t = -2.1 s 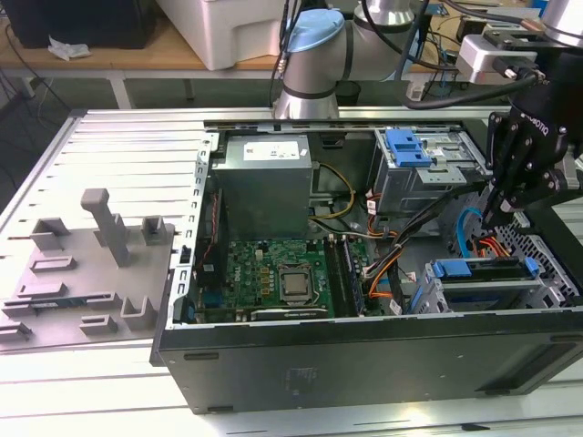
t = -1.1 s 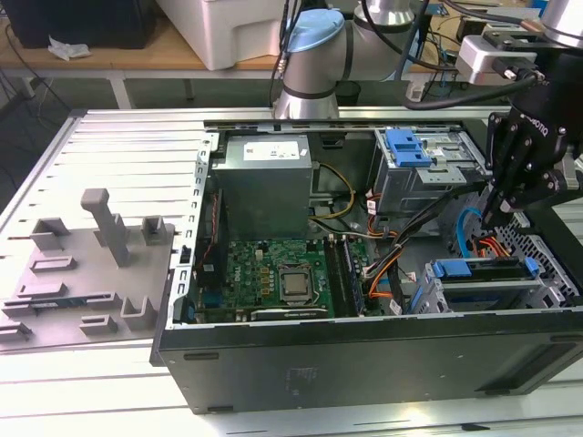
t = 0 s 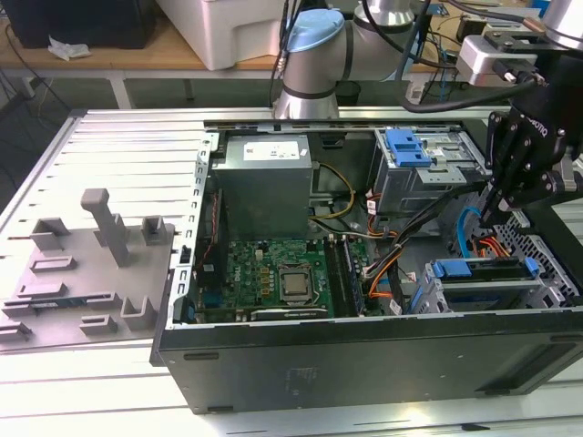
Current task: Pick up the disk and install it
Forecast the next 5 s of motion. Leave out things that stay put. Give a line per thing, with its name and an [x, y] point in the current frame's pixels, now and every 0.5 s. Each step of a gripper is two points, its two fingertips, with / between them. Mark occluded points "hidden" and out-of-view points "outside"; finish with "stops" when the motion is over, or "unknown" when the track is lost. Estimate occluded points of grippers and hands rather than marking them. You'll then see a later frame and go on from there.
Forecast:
blue SATA cable: [466, 227] [466, 227] [467, 228] [468, 230] [469, 232] [470, 234] [471, 236] stops
gripper: [491, 216]/[493, 220] [491, 216]/[493, 220] [492, 218]/[494, 222] [497, 226]/[499, 230] [499, 230]/[501, 234] [499, 232]/[502, 236] [503, 241]/[505, 245] stops

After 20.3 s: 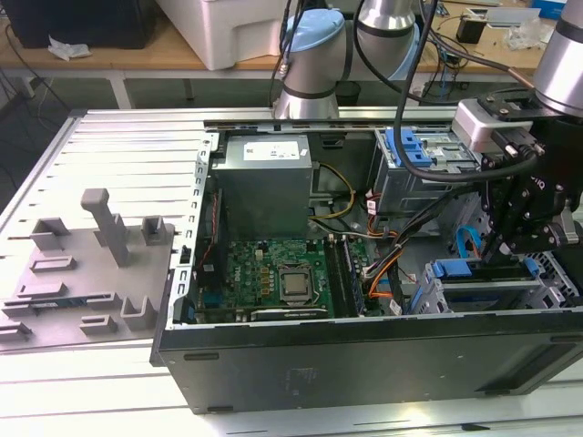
gripper: [491, 255]/[494, 259] [491, 255]/[494, 259] [490, 253]/[495, 261] [486, 245]/[500, 267] [488, 238]/[506, 265] [493, 231]/[511, 257] [498, 221]/[518, 248] [497, 218]/[516, 245] [493, 225]/[499, 235] [491, 230]/[492, 230] [491, 229]/[492, 230]

